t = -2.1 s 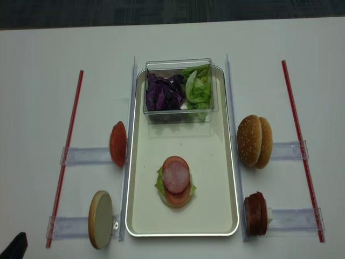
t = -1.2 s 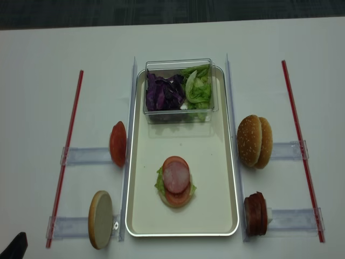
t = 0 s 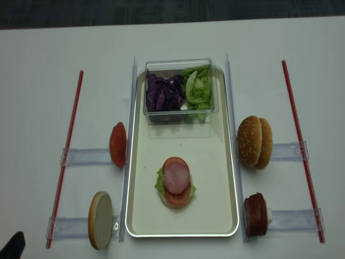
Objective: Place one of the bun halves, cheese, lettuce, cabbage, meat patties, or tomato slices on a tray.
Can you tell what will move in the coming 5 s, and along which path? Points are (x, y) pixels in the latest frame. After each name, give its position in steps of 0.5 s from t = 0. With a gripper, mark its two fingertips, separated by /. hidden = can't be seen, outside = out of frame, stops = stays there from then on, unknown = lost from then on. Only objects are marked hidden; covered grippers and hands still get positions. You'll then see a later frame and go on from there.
black robot gripper: (20, 232)/(14, 258) (28, 210)/(23, 255) (47, 187)/(41, 228) (72, 162)/(65, 194) (103, 131)/(92, 154) (136, 98)/(120, 113) (165, 73)/(147, 82) (179, 73)/(159, 77) (183, 83)/(161, 85) (182, 91)/(159, 92) (179, 96)/(158, 96)

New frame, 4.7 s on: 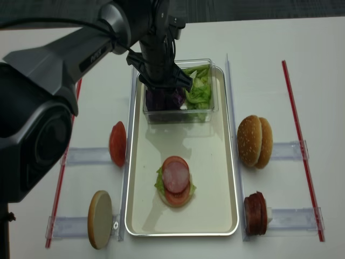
purple cabbage piece: (160, 93) (160, 93) (160, 93) (160, 94) (160, 93) (160, 90) (159, 88) (158, 81) (158, 72) (158, 66) (159, 98)
black robot gripper: (182, 96)/(158, 96) (177, 97)/(158, 95) (170, 98)/(159, 95) (164, 99)/(160, 97) (163, 94)/(159, 92) (162, 88)/(158, 86) (162, 86)/(158, 85) (162, 77)/(158, 75) (163, 68)/(159, 67) (162, 63)/(159, 62) (164, 94)/(160, 93)

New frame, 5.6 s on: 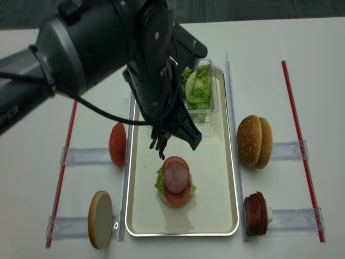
purple cabbage piece: (161, 140) (159, 167) (162, 173) (165, 168) (168, 172) (168, 175) (169, 175) (172, 175) (169, 175) (171, 176) (173, 176)
black robot gripper: (165, 136)/(161, 134) (164, 162)/(159, 160) (167, 169)/(162, 167) (170, 165)/(165, 163) (172, 171)/(167, 168) (173, 177)/(169, 175) (175, 178)/(171, 175) (178, 178)/(173, 176) (172, 177)/(168, 175) (175, 179)/(171, 177) (179, 183)/(169, 174)

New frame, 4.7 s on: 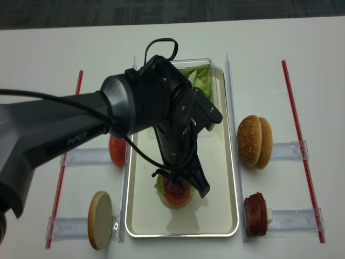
black robot gripper: (176, 180)/(171, 178) (180, 184)/(167, 172) (182, 187)/(161, 167) (182, 167)/(160, 146) (160, 149)/(138, 133) (134, 132)/(110, 121) (107, 115)/(82, 109) (87, 96)/(59, 92) (71, 97)/(48, 97) (62, 129)/(43, 139) (54, 170)/(41, 193)

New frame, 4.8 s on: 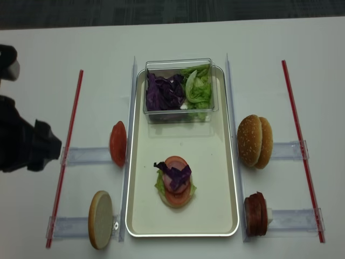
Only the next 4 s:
black robot gripper: (57, 150)/(37, 168) (50, 190)/(44, 219) (45, 202)/(38, 235) (40, 214)/(32, 251) (36, 223)/(28, 258) (34, 229)/(25, 258) (32, 235)/(23, 258) (28, 232)/(20, 258) (26, 231)/(19, 258)

